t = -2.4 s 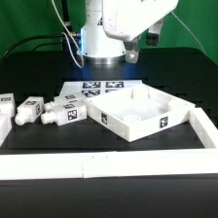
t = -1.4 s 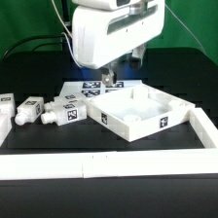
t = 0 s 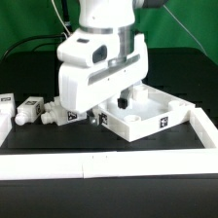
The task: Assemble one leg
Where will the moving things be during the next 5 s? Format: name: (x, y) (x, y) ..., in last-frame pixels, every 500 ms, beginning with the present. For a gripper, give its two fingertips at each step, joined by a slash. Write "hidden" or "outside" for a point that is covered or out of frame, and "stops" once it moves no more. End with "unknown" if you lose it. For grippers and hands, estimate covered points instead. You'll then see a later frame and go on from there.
white square tabletop: (138, 110) (138, 110) (139, 109) (136, 106) (134, 104) (135, 107) (140, 118) (150, 125) (157, 130) (157, 132) (157, 132)
white table leg with tags: (65, 114) (65, 114) (65, 114) (38, 124) (16, 133) stops
white table leg with tags: (30, 110) (30, 110) (30, 110) (26, 109) (23, 108) stops
robot gripper: (96, 125)/(122, 107) (97, 134)/(123, 115) (107, 127)/(114, 122) (102, 125)/(109, 118) (98, 124)/(105, 115) (96, 127)/(104, 118) (91, 135)/(99, 130) (99, 138)/(108, 135) (104, 141)/(113, 138) (103, 139)/(116, 137) (95, 131)/(115, 127)

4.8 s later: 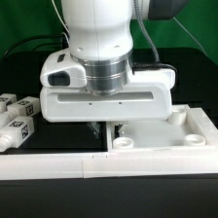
white table leg with tags: hidden hidden (66, 104) (66, 104) (66, 104) (66, 104) (66, 104) (66, 102) (79, 100) (89, 98) (93, 98)
robot gripper: (102, 138)/(117, 136) (86, 120)/(112, 113) (71, 103)/(107, 90) (69, 101)/(101, 86) (69, 103)/(95, 87) (68, 104)/(85, 88) (68, 108)/(78, 92) (71, 110)/(77, 97) (83, 107)/(90, 97) (90, 105)/(100, 97) (89, 104)/(103, 97)

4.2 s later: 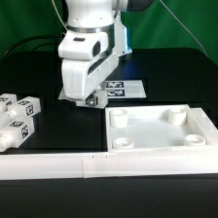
white table leg with tags: (88, 98) (91, 98) (94, 97) (91, 99) (88, 101) (89, 101) (89, 100) (89, 100) (90, 100) (93, 99) (101, 91)
robot gripper: (91, 106)/(99, 96) (90, 105)/(101, 97) (88, 104)/(104, 98) (81, 104)/(104, 100) (76, 104)/(112, 98) (83, 104)/(119, 97) (72, 102)/(108, 94) (75, 101)/(109, 95) (82, 104)/(113, 97) (86, 103)/(108, 98) (93, 96)/(112, 91)

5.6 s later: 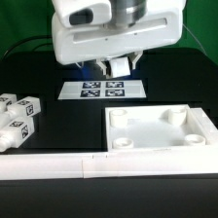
white table leg with tags: (118, 67) (126, 75) (134, 82) (158, 89) (193, 94) (188, 104) (200, 108) (199, 115) (199, 118) stops
robot gripper: (108, 75)/(131, 69) (116, 76)/(140, 72) (123, 77)/(148, 75) (147, 81)/(174, 78) (183, 87)/(209, 82) (177, 97)/(204, 92) (188, 101)/(215, 96) (188, 108)/(215, 103) (187, 111)/(215, 107) (183, 111)/(215, 107) (174, 109)/(216, 107)

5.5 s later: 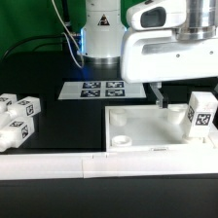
robot gripper: (165, 108)/(216, 106) (174, 109)/(214, 108) (183, 111)/(210, 110) (185, 107)/(206, 112) (184, 105)/(205, 114) (172, 109)/(216, 114) (170, 111)/(216, 112) (178, 110)/(212, 113) (186, 108)/(209, 116) (191, 107)/(210, 120) (181, 108)/(216, 120)

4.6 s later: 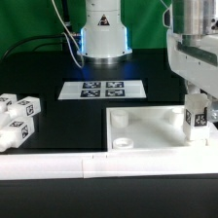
white square tabletop: (158, 132) (158, 132) (158, 132) (158, 132) (158, 132) (158, 132) (158, 132) (158, 132) (158, 132) (155, 132) (151, 133)
white table leg with tags: (197, 120) (197, 120) (197, 120) (197, 120) (198, 120) (198, 121) (199, 121) (199, 121) (199, 121) (192, 121) (187, 121)
robot gripper: (192, 106)/(211, 121) (179, 109)/(216, 120) (177, 111)/(216, 115) (182, 112)/(215, 115) (186, 111)/(209, 118) (192, 109)/(204, 121) (185, 107)/(216, 124) (188, 107)/(216, 125) (184, 112)/(216, 125) (191, 112)/(210, 122) (196, 111)/(206, 120)

